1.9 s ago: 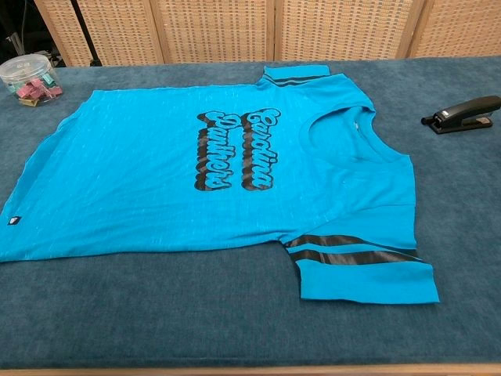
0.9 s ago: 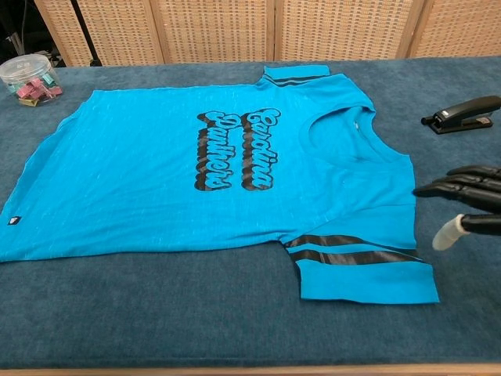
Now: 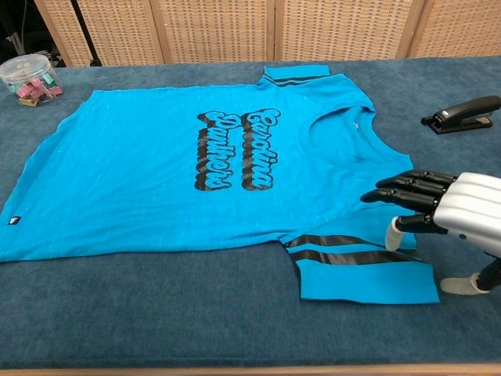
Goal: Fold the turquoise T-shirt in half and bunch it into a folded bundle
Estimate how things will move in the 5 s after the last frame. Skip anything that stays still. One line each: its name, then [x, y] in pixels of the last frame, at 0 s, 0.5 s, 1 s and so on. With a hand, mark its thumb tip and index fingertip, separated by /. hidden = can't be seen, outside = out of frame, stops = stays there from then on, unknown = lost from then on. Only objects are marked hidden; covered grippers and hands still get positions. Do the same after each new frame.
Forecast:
turquoise T-shirt: [225, 179] [225, 179] [225, 179] [227, 179] [229, 179] [229, 178] [229, 178] [229, 178] [229, 178] [229, 178] [232, 195]
left robot hand: outside outside outside outside outside [0, 264]/[24, 211] [0, 260]/[22, 215] [2, 260]/[17, 232] [4, 253]/[13, 242] [3, 249]/[10, 241] [1, 280]/[2, 271]
right robot hand: [442, 285]/[391, 249] [414, 273]/[387, 260] [409, 261]/[394, 262] [424, 260]/[408, 261] [434, 258]/[416, 258] [435, 250]/[419, 251] [436, 248]/[420, 250] [437, 246]/[420, 248] [438, 244]/[421, 246] [436, 251]/[419, 252] [449, 292]/[429, 297]

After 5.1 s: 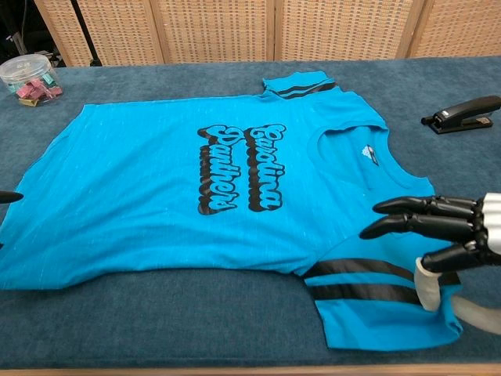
turquoise T-shirt: [233, 200] [234, 238] [236, 257] [236, 265] [238, 253] [240, 199] [227, 170] [231, 163] [233, 168] stops
left robot hand: [0, 288]/[0, 278] outside outside outside outside [8, 151]/[9, 138] [49, 102]/[56, 93] [65, 109]/[69, 100] [51, 125]/[63, 62] [23, 134]/[43, 68] [11, 135]/[32, 67]
right robot hand: [452, 302]/[431, 308] [499, 374]/[481, 374] [499, 374]/[495, 374] [499, 374]/[499, 374] [491, 318]/[481, 321] [439, 111]/[416, 114] [384, 70]/[373, 71] [380, 81]/[370, 81] [374, 96]/[366, 96] [369, 99]/[361, 92] [368, 93]/[381, 45]

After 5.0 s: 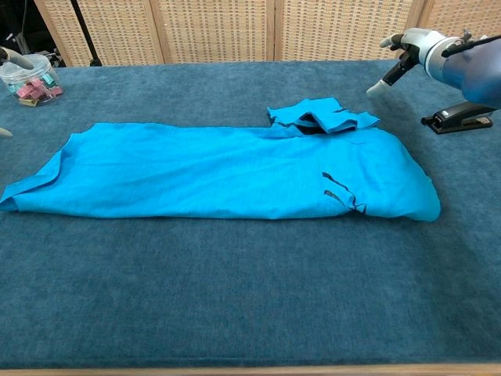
turquoise T-shirt: [233, 168] [233, 168] [233, 168] [233, 168] [233, 168] [233, 168] [233, 168] [233, 169] [233, 169] [229, 169] [177, 165]
left robot hand: [11, 135]/[32, 67] [0, 136]/[27, 73] [31, 142]/[65, 88] [54, 151]/[87, 114] [59, 152]/[88, 129] [54, 157]/[85, 136] [56, 162]/[87, 139] [56, 161]/[82, 144] [56, 158]/[68, 149] [48, 146]/[57, 140] [0, 133]/[4, 125]
right robot hand: [368, 93]/[381, 45] [387, 103]/[382, 42] outside outside outside outside outside outside outside outside outside

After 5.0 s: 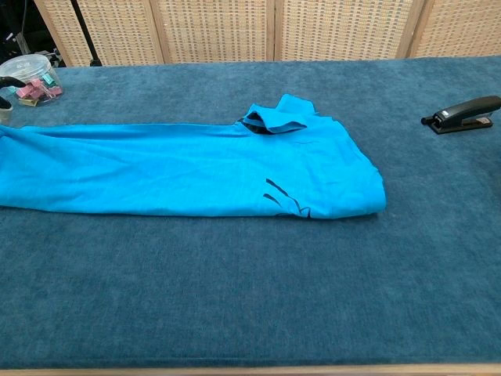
turquoise T-shirt: [177, 165] [114, 165] [61, 168] [60, 169] [79, 167] [102, 162] [127, 164] stops
left robot hand: [0, 133]/[4, 125] outside outside outside outside [68, 70]/[83, 67] [166, 96]/[179, 91] [185, 116]/[197, 103] [149, 103]/[173, 57] [140, 91]/[165, 31] [150, 112]/[178, 55]

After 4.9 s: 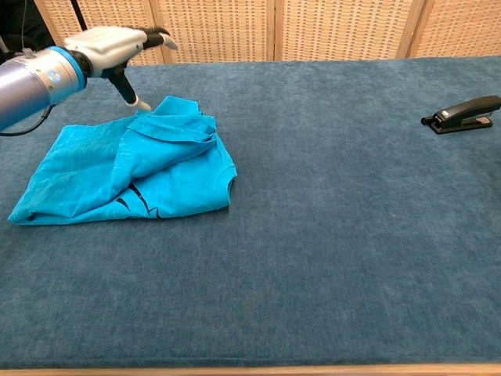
left robot hand: [150, 109]/[176, 49] [149, 123]/[179, 83] [152, 125]/[166, 110] [152, 121]/[162, 112] [147, 114]/[153, 107] [131, 111]/[135, 102] [125, 97]/[130, 73] [118, 78]/[121, 47] [129, 92]/[143, 56] [128, 115]/[153, 78] [111, 131]/[135, 103]

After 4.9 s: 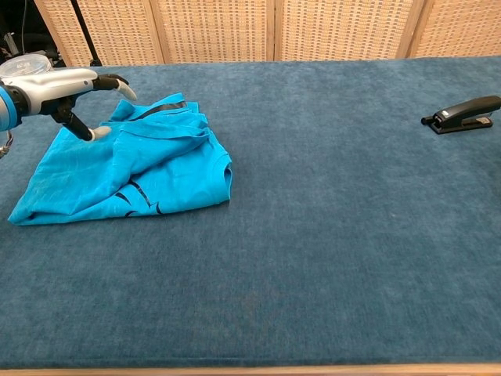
left robot hand: [110, 129]/[135, 99] [112, 139]/[134, 115] [119, 139]/[142, 116] [123, 139]/[140, 120] [126, 131]/[136, 114] [135, 126]/[146, 110] [148, 125]/[163, 109] [172, 161]/[204, 128] [171, 161]/[210, 92] outside outside

